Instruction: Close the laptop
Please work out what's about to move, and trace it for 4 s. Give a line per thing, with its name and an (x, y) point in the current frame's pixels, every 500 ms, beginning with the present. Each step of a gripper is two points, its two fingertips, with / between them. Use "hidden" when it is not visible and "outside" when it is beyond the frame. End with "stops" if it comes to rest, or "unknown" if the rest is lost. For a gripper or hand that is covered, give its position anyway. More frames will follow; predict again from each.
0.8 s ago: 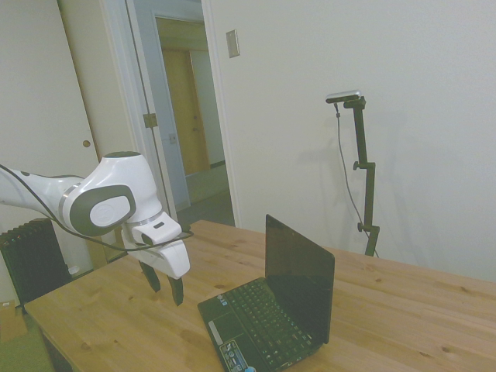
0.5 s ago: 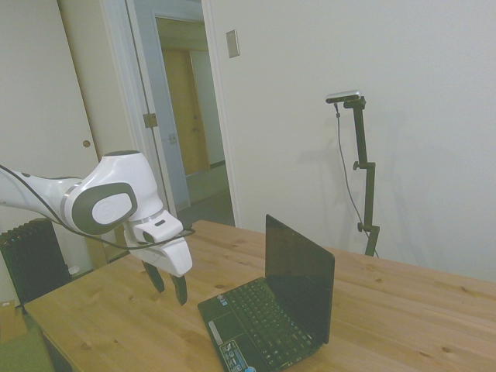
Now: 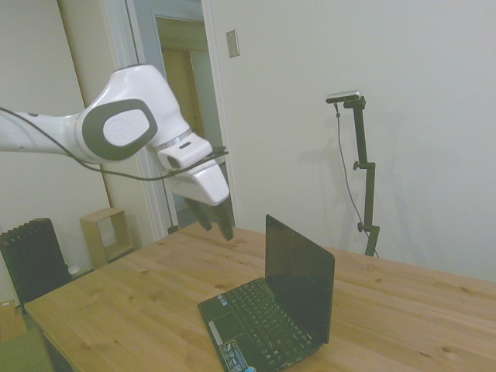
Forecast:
black laptop: (274, 302) (274, 302) (274, 302) (274, 302) (274, 302) (274, 302) (270, 303) (266, 312) (261, 322)
gripper: (228, 236)/(209, 229) (310, 224)/(286, 212) (346, 237)/(321, 223) (325, 243)/(305, 229) (317, 247)/(304, 236) (316, 250)/(308, 243) (293, 251)/(293, 251) (255, 258)/(255, 258) (223, 296)/(223, 296)

